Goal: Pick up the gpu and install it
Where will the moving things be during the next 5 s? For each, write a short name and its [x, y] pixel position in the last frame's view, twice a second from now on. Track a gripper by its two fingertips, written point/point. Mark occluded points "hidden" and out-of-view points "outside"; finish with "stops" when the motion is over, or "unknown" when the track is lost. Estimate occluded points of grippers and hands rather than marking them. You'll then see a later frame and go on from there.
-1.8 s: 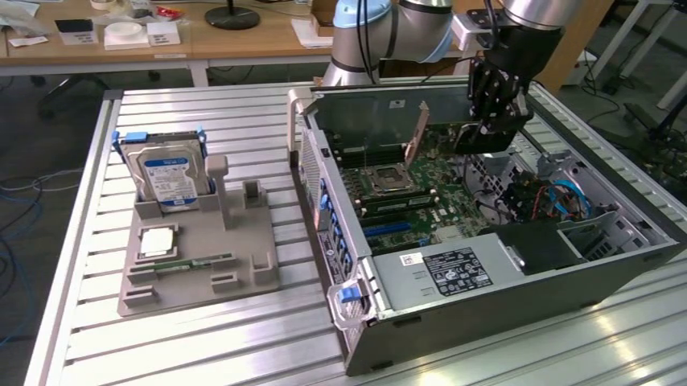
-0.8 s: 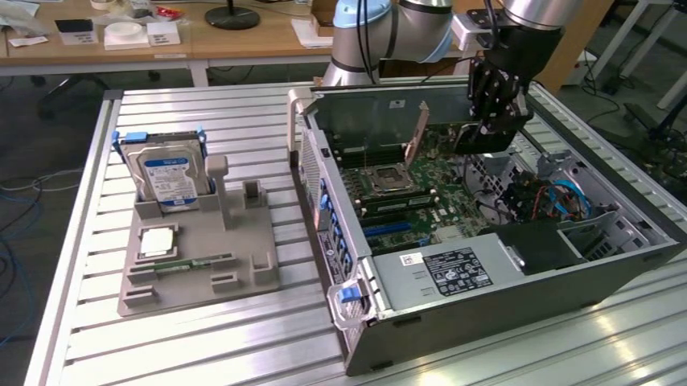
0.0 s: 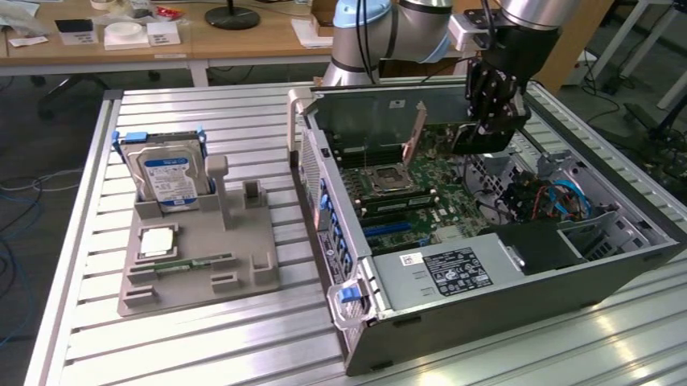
graphics card with metal bracket: [458, 139] [457, 140] [456, 140] [456, 140] [453, 141] [451, 142] [454, 145] [452, 147] [450, 149] [443, 152] [442, 157]
gripper: [413, 127]/[418, 135] [411, 128]/[415, 136] [411, 128]/[415, 136] [410, 128]/[415, 136] [406, 129]/[411, 137] [405, 130]/[410, 139] [408, 134]/[413, 142] [407, 135]/[412, 144] [402, 137]/[408, 146] [397, 142]/[403, 150] [396, 147]/[401, 156]

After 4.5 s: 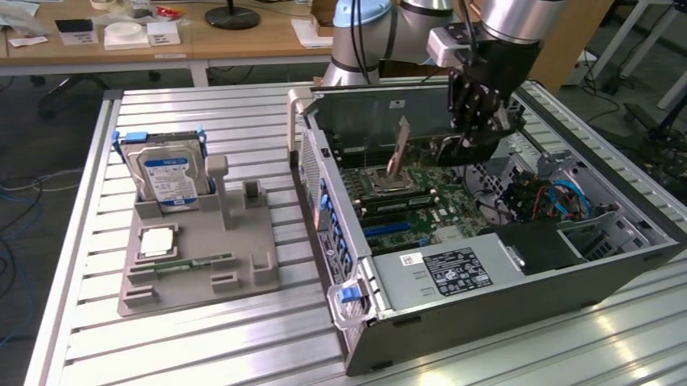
graphics card with metal bracket: [443, 152] [442, 157] [441, 159] [441, 159] [442, 160] [443, 162] [444, 163] [444, 164] [441, 166] [437, 167] [434, 168]
gripper: [397, 142]/[403, 150] [396, 147]/[401, 156] [396, 149]/[401, 158] [396, 149]/[401, 158] [396, 149]/[401, 158] [400, 155]/[405, 164] [400, 155]/[405, 164] [400, 155]/[405, 164] [399, 155]/[404, 164] [393, 157]/[399, 166] [390, 158]/[396, 167]

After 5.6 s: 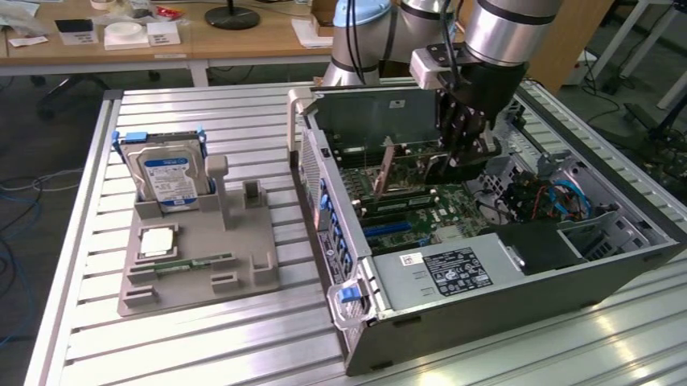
graphics card with metal bracket: [430, 169] [428, 172] [425, 175] [422, 178] [419, 181] [418, 182] [417, 183] [415, 184] [414, 184] [413, 187] [412, 191]
gripper: [386, 162]/[391, 171] [384, 165]/[389, 174] [381, 166]/[386, 175] [377, 169]/[382, 178] [375, 173]/[380, 182] [374, 174]/[379, 183] [374, 175]/[378, 183] [372, 176]/[377, 185] stops

